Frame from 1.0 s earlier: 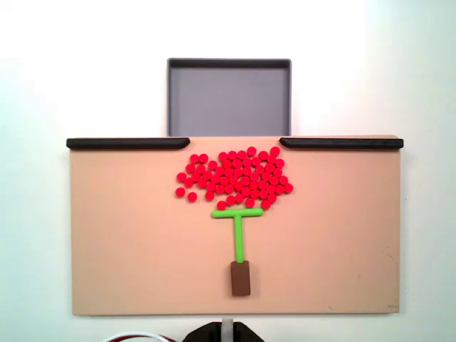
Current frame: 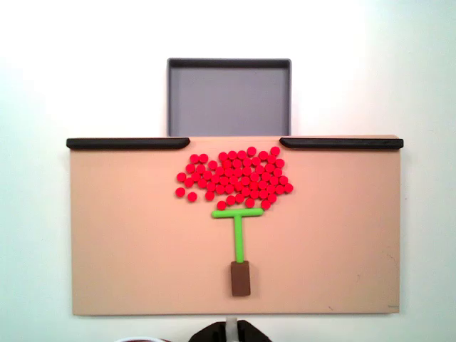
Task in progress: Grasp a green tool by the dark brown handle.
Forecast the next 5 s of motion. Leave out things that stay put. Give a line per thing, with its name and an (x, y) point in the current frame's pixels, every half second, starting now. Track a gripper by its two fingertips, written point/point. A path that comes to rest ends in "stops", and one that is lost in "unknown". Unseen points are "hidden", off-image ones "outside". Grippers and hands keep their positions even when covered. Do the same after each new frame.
green T-shaped tool with brown handle: (239, 252) (239, 252) (239, 252) (239, 252) (239, 252) (239, 252) (239, 252) (239, 252) (238, 255) (238, 273) (221, 289)
black robot gripper: (228, 319)/(234, 318) (244, 297)/(249, 296) (226, 287)/(258, 286) (214, 289)/(262, 286) (221, 279)/(262, 275) (225, 277)/(254, 276) (225, 277)/(254, 276) (226, 276)/(253, 275) (230, 278)/(251, 277) (227, 297)/(250, 297) (208, 314)/(233, 315)

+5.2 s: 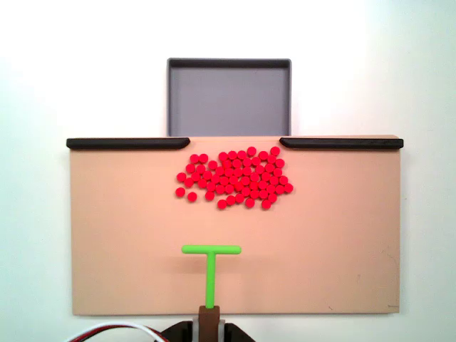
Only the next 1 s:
green T-shaped tool with brown handle: (210, 295) (215, 295) (219, 294)
black robot gripper: (196, 321)/(222, 321) (201, 320)/(227, 321) (207, 320)/(233, 320)

